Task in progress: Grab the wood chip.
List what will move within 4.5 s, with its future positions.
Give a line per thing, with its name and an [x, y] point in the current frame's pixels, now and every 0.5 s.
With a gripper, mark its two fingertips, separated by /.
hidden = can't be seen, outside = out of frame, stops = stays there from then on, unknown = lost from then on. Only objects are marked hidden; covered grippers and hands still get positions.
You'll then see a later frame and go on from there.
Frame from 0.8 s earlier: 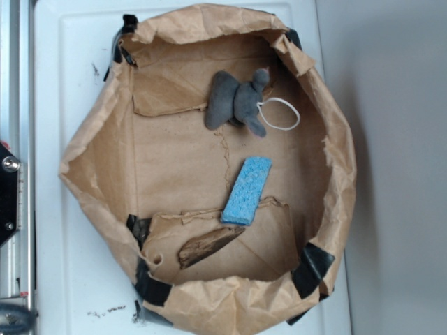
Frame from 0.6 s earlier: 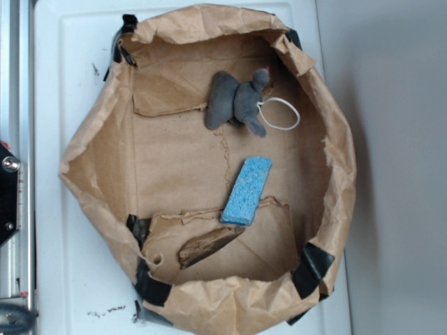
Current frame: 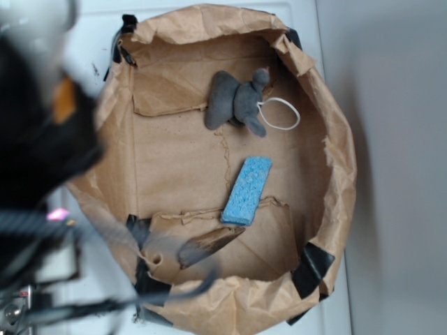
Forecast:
blue sponge: [247, 191] [247, 191] [247, 191] [247, 191] [247, 191] [247, 191] [247, 191] [247, 182] [248, 178] [249, 177]
black robot gripper: outside [161, 186]/[200, 179] [150, 214]/[187, 207] [145, 231]/[180, 222] [161, 239]/[196, 232] [180, 247]/[215, 245] [196, 244]/[227, 242] [204, 241]/[222, 239] [206, 228]/[220, 222] [212, 207]/[227, 198]

